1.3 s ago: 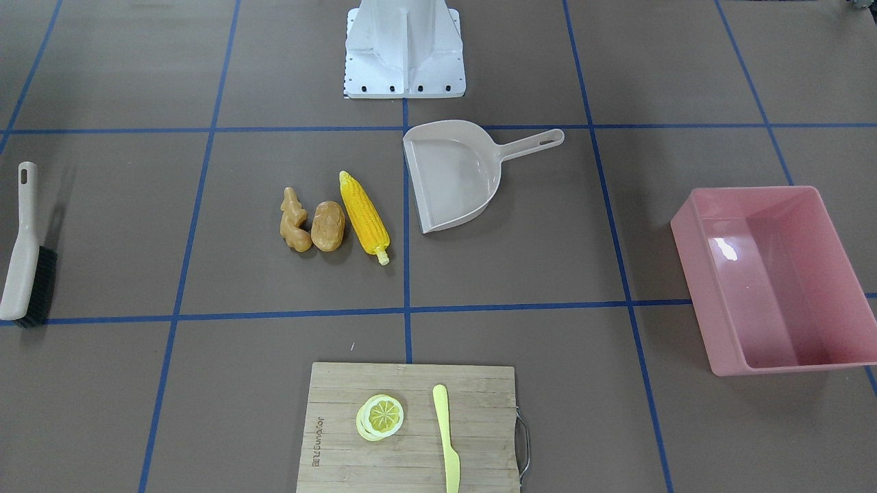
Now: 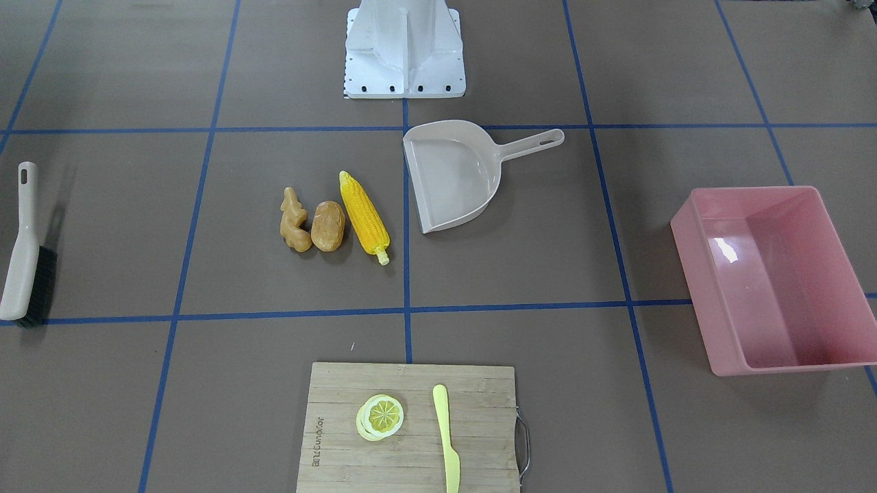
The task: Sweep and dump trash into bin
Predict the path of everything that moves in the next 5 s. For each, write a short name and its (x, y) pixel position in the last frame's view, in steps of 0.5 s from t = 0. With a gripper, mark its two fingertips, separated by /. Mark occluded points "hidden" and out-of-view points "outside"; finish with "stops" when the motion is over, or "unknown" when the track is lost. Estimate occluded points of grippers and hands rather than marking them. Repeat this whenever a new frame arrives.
robot's left gripper: outside outside outside outside outside outside outside outside/(830, 146) (743, 174)/(688, 142) (619, 174)/(583, 132) (564, 165)/(542, 122)
robot's right gripper: outside outside outside outside (36, 190)/outside (48, 196)/outside (48, 198)/(17, 200) (45, 199)/(30, 200) (47, 204)/(32, 205) (35, 188)/(22, 190) (39, 191)/(26, 193)

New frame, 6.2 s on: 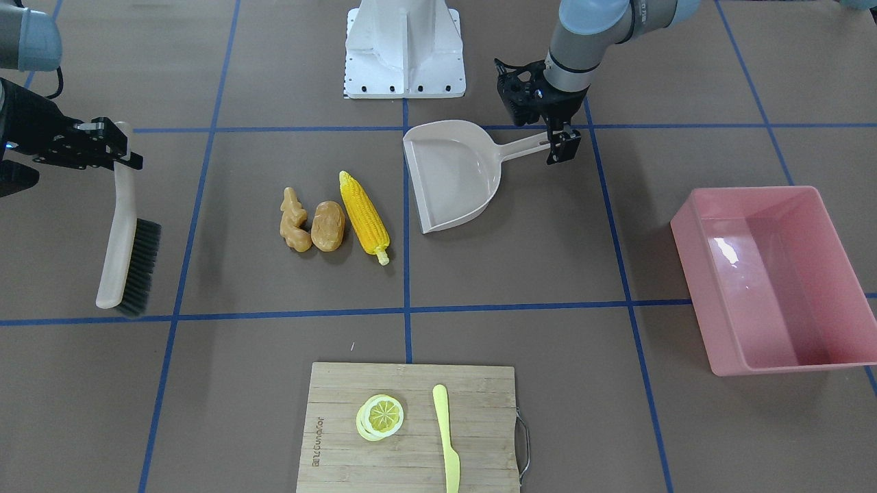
white brush with black bristles: (126, 234) (149, 220) (171, 206) (208, 202) (244, 207) (250, 210) (255, 212) (268, 207) (285, 199) (324, 189) (364, 180)
white dustpan: (462, 170) (462, 170) (462, 170) (462, 170) (461, 171) (459, 176) (457, 180) (445, 192) (432, 206) stops
yellow corn cob: (363, 216) (363, 216) (363, 216) (363, 216) (363, 216) (363, 216) (363, 216) (364, 216) (368, 214) (392, 204) (415, 194)
brown potato: (327, 226) (327, 226) (327, 226) (327, 226) (327, 226) (327, 226) (327, 226) (333, 227) (341, 230) (357, 239) (374, 249)
tan ginger root: (293, 222) (293, 222) (293, 222) (293, 222) (293, 222) (293, 222) (293, 222) (303, 220) (317, 217) (354, 212) (391, 207)
robot's left gripper: (549, 162)/(531, 125) (536, 166)/(518, 130) (532, 166)/(515, 130) (532, 170)/(516, 134) (525, 167)/(516, 146) (517, 157)/(512, 145) (523, 167)/(518, 154) (507, 186)/(502, 173) (496, 191)/(491, 178) stops
robot's right gripper: (143, 166)/(131, 170) (169, 136)/(158, 143) (163, 138)/(155, 147) (192, 138)/(184, 146) (241, 142)/(232, 149) (252, 147)/(243, 154) (252, 150)/(242, 156) (259, 146)/(249, 151) (283, 137)/(273, 142) (325, 128)/(316, 133) (367, 118)/(357, 123)

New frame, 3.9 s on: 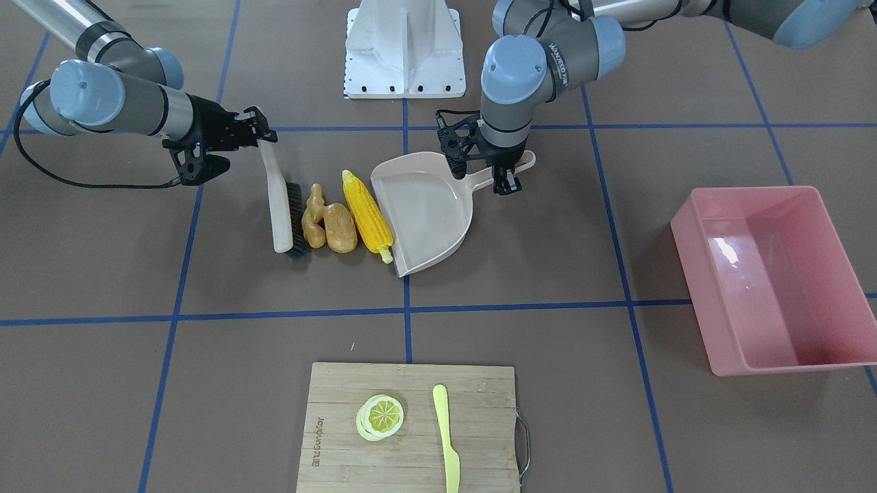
white brush with black bristles: (281, 200) (320, 190) (360, 181) (389, 172) (374, 169) (359, 166) (295, 190) (288, 194) (311, 192) (341, 190) (372, 188)
yellow corn cob: (366, 215) (389, 205) (412, 195) (431, 187) (425, 192) (420, 197) (419, 196) (419, 195) (421, 193) (424, 192) (428, 190)
brown potato: (340, 229) (356, 238) (372, 248) (382, 254) (364, 243) (347, 231) (346, 230) (347, 230) (360, 234) (380, 240) (400, 245)
tan ginger root: (314, 218) (351, 212) (388, 207) (416, 203) (406, 206) (395, 208) (395, 208) (395, 207) (399, 207) (406, 208) (413, 209)
robot's right gripper: (279, 138)/(270, 143) (321, 129)/(311, 134) (363, 118)/(353, 124) (397, 112)/(386, 118) (393, 107)/(382, 112) (364, 102)/(352, 107) (302, 125)/(290, 130) (291, 137)/(280, 139) (326, 130)/(315, 133) (361, 137)/(350, 140) (386, 135)/(374, 138)

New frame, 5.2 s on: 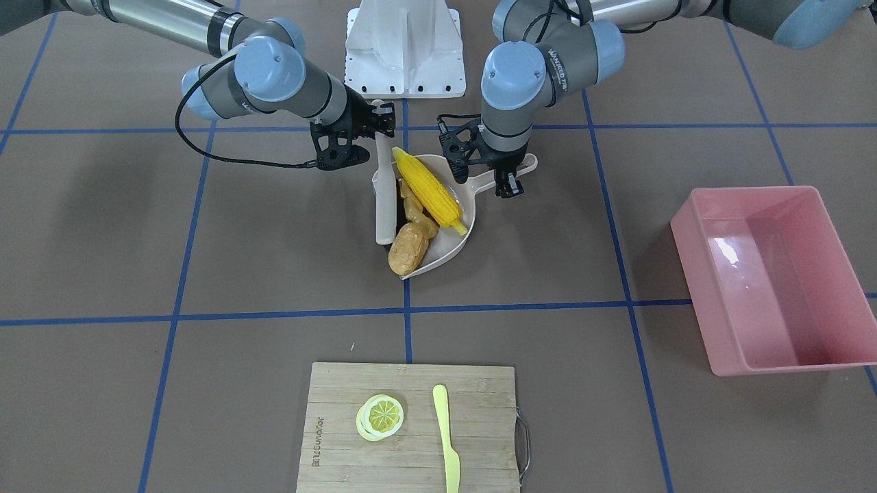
white brush with black bristles: (385, 188) (374, 191) (362, 194) (351, 197) (279, 221) (201, 247) (135, 255) (76, 239) (19, 209) (2, 180) (3, 168)
white dustpan: (434, 207) (430, 207) (425, 208) (420, 208) (425, 212) (432, 217) (519, 241) (657, 254) (800, 248) (847, 208) (831, 171)
yellow corn cob: (429, 189) (424, 189) (418, 190) (413, 190) (419, 192) (426, 194) (505, 212) (639, 229) (788, 235) (839, 204) (816, 176)
brown potato: (408, 248) (404, 250) (400, 251) (395, 253) (410, 255) (427, 257) (545, 271) (705, 271) (849, 251) hidden (852, 156)
tan ginger root: (417, 210) (409, 210) (401, 210) (393, 210) (399, 212) (407, 214) (488, 237) (629, 260) (788, 269) (843, 241) (823, 211)
robot's left gripper: (499, 194)/(494, 181) (497, 194)/(491, 181) (493, 195)/(488, 182) (488, 197)/(483, 184) (479, 202)/(474, 189) (487, 204)/(480, 191) (581, 211)/(567, 198) (717, 215)/(697, 205) (805, 182)/(786, 177) (836, 131)/(819, 129) (812, 88)/(797, 88)
robot's right gripper: (396, 133)/(384, 136) (400, 130)/(388, 133) (383, 132)/(371, 135) (363, 135)/(351, 139) (324, 150)/(312, 153) (232, 183)/(220, 187) (151, 193)/(138, 197) (83, 187)/(68, 190) (27, 151)/(11, 153) (6, 118)/outside (18, 114)/(4, 115)

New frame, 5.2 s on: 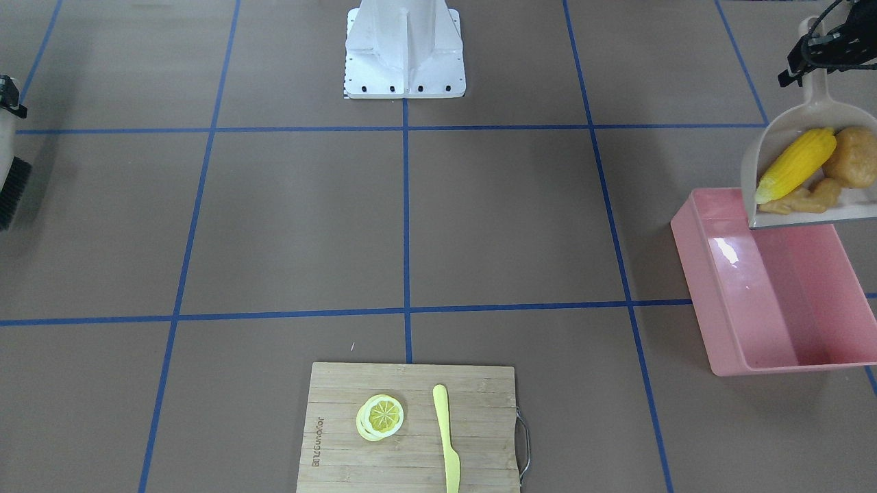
white brush with black bristles: (6, 166) (16, 168) (27, 170) (36, 171) stops
white dustpan: (815, 156) (799, 150) (783, 144) (772, 141) (783, 155) (795, 167) (808, 177) (836, 217) (786, 234) (693, 236) (601, 237)
yellow corn cob: (796, 166) (781, 161) (765, 157) (755, 163) (773, 215) (774, 257) (771, 295) (770, 303) stops
brown potato: (852, 156) (815, 191) (779, 225) (746, 253) (736, 252) (731, 252) stops
tan ginger root: (804, 199) (784, 194) (765, 189) (748, 195) (746, 249) (743, 292) (739, 331) (739, 340) stops
robot's left gripper: (794, 82)/(778, 82) (764, 77)/(748, 78) (761, 66)/(746, 67) (766, 66)/(751, 66) (785, 81)/(770, 82) (797, 89)/(783, 89) (818, 89)/(803, 90) (868, 126)/(849, 122) outside/(870, 160) (810, 209)/(788, 201) (665, 208)/(650, 194)
robot's right gripper: (30, 113)/(17, 114) (48, 113)/(35, 115) (53, 119)/(40, 120) (60, 119)/(36, 122) (65, 119)/(21, 124) (9, 140)/outside outside outside outside stops

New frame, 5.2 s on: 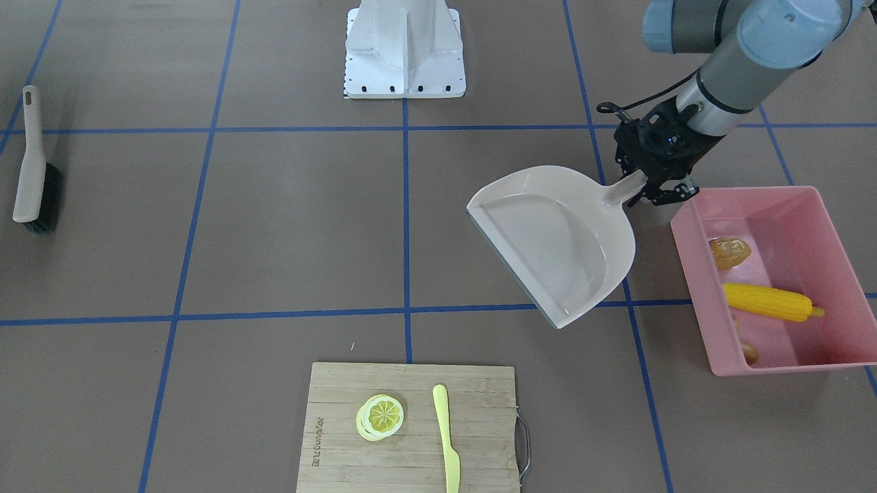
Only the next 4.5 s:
white dustpan: (560, 238) (519, 205) (497, 192) (490, 193) (482, 193) stops
robot's left gripper: (630, 204)/(618, 190) (583, 195)/(578, 180) (555, 189)/(552, 175) (545, 194)/(543, 180) (544, 198)/(541, 180) (561, 204)/(550, 164) (609, 197)/(575, 159) (713, 192)/(656, 167) (858, 164)/(801, 159) outside/(850, 165)

